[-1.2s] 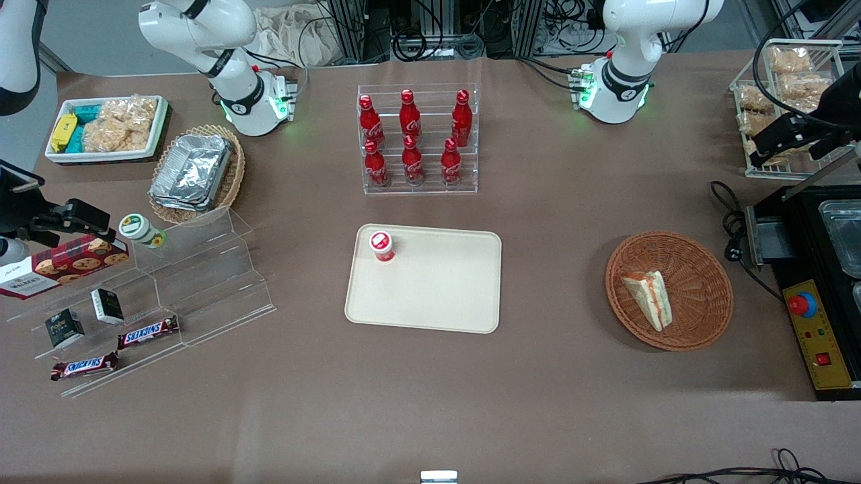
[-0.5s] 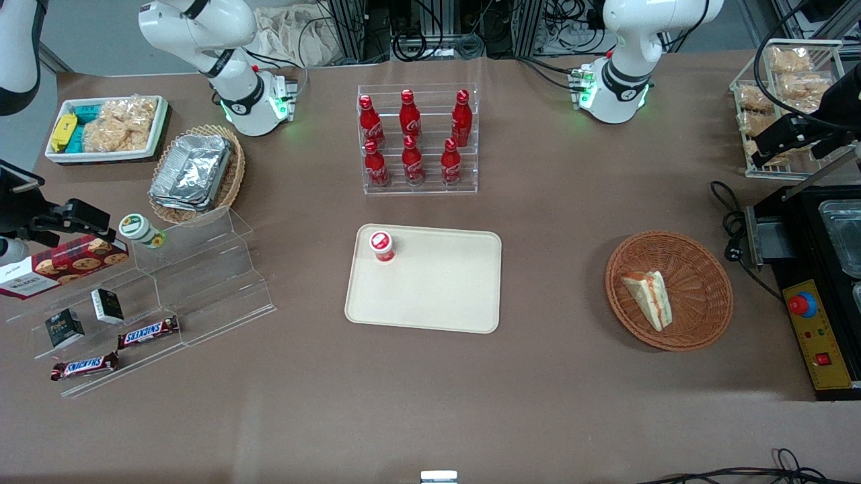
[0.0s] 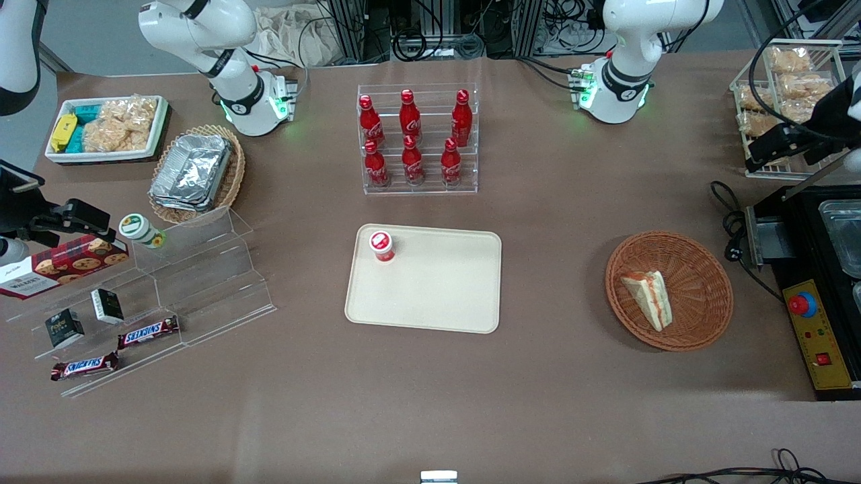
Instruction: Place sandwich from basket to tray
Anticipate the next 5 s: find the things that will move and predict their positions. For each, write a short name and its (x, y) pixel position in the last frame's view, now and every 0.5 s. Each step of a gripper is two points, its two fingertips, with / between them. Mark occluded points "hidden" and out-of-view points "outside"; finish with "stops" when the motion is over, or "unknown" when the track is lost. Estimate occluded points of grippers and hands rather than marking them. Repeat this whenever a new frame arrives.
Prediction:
wrapped triangular sandwich: (650, 298) (650, 298) (650, 298) (650, 298) (650, 298) (651, 298) (667, 289) (675, 267) (632, 238) (549, 237) (506, 250)
right gripper: (753, 165)/(759, 151) (726, 215)/(739, 204) (699, 265)/(719, 257) (679, 281)/(700, 274) (660, 290)/(680, 283) (643, 298)/(663, 291) (660, 290)/(680, 284) (669, 269)/(690, 261) (624, 239)/(646, 231) (541, 240)/(560, 233) (498, 253)/(517, 247)

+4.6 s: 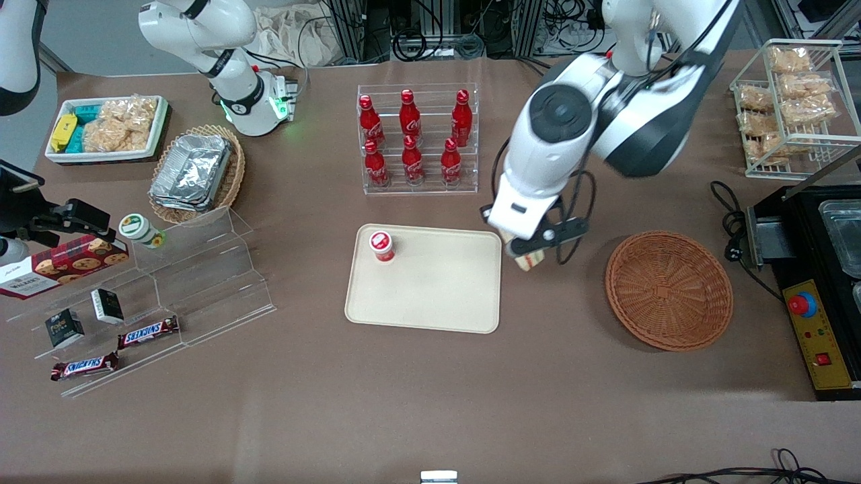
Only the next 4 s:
wrapped triangular sandwich: (522, 239) (500, 254) (477, 269) (467, 276) stops
right gripper: (514, 243)/(533, 237) (491, 258)/(510, 251) (468, 272)/(487, 265) (456, 275)/(479, 268) (483, 257)/(512, 250) (551, 241)/(581, 234) (644, 235)/(675, 229) (732, 224)/(762, 217) (767, 215)/(796, 208)

